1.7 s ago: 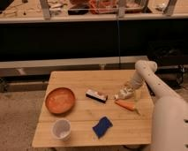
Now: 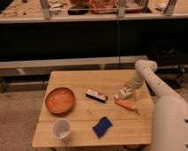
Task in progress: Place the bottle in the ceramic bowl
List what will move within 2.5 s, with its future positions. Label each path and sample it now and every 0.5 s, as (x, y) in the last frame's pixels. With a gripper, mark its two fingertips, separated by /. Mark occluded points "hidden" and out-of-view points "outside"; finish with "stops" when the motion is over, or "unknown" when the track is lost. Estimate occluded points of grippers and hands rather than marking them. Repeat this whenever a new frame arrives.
robot's right gripper: (134, 100)/(124, 86) (134, 100)/(124, 86) (134, 100)/(124, 86) (131, 97)/(126, 89) (130, 93)/(129, 92) (127, 92)/(126, 91)

